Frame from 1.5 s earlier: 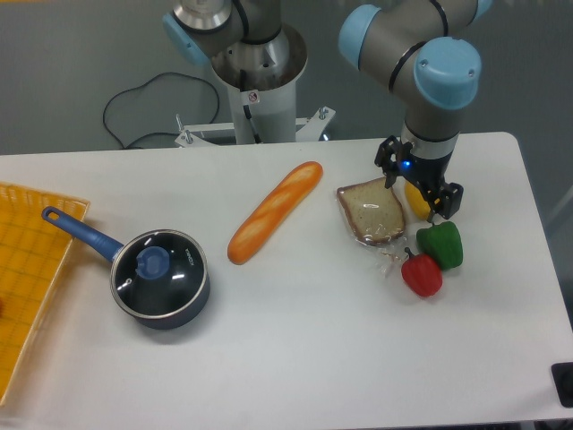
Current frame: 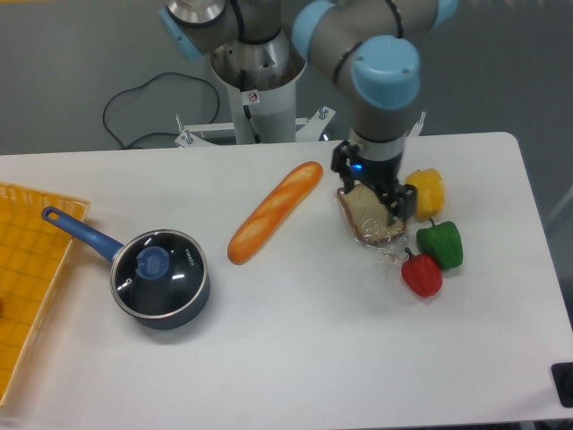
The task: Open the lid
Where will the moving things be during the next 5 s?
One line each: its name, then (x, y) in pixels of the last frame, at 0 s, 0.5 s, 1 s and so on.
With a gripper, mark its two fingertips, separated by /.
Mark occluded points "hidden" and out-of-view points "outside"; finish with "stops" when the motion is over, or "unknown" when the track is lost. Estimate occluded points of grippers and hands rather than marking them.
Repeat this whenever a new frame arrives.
gripper: (392, 221)/(351, 192) (319, 233)/(287, 198) (277, 242)/(248, 205) (243, 250)/(217, 209) (217, 254)/(195, 212) (194, 270)/(175, 228) (181, 278)/(164, 235) (175, 278)/(159, 235) (167, 284)/(152, 241) stops

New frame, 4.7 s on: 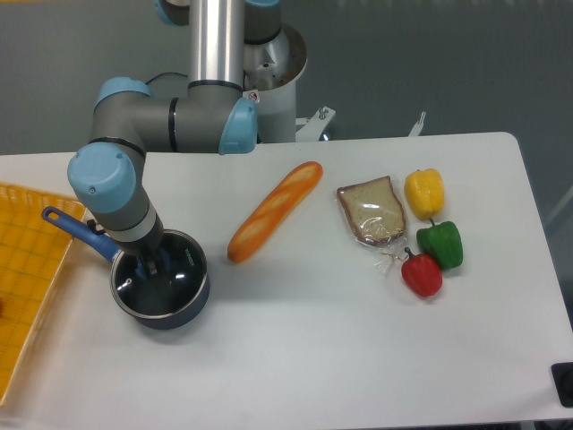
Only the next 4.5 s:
glass lid with blue knob: (159, 273) (159, 273) (159, 273) (158, 272) (158, 274) (158, 274) (161, 270) (171, 266) (187, 264) (198, 264)
gripper: (165, 282)/(150, 240) (163, 283)/(149, 240) (163, 282)/(149, 243) (162, 280)/(150, 248) (161, 281)/(150, 256) (160, 280)/(150, 255) (167, 278)/(156, 252) (172, 269)/(161, 244) (196, 269)/(182, 244) (213, 269)/(198, 244)

